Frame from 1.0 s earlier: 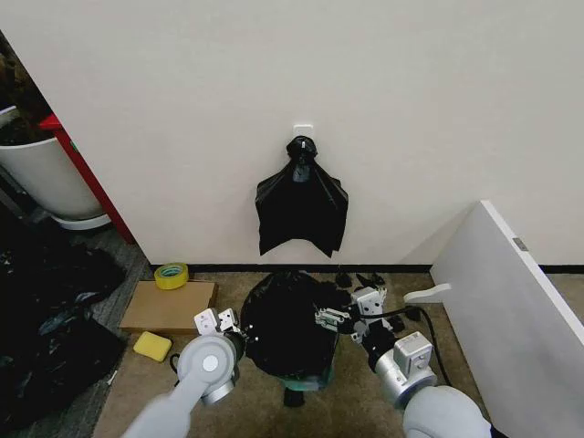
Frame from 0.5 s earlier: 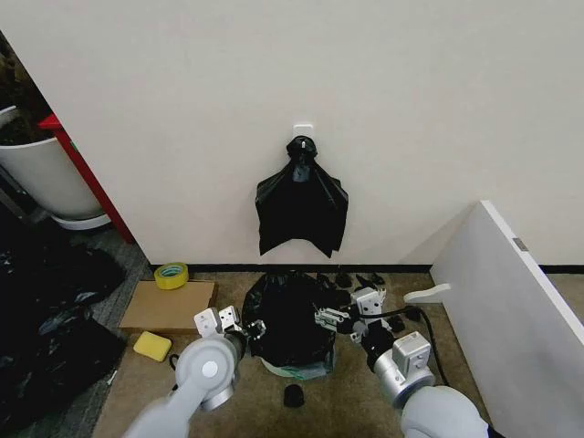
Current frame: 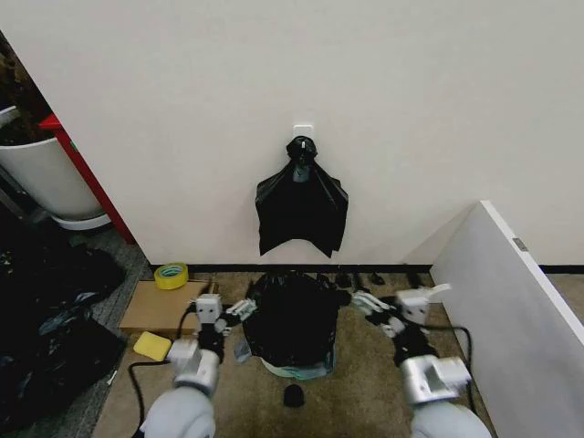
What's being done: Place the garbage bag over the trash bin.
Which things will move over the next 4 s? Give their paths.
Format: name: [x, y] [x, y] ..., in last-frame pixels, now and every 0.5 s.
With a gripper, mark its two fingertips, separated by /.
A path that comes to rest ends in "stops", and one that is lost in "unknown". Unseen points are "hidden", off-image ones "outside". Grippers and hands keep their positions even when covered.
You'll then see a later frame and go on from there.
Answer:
robot's left gripper: [214, 284]/[251, 284] [170, 294]/[219, 294] [172, 296]/[222, 297] stops
robot's right gripper: [398, 263]/[355, 268] [441, 295]/[391, 294] [432, 299]/[380, 299] stops

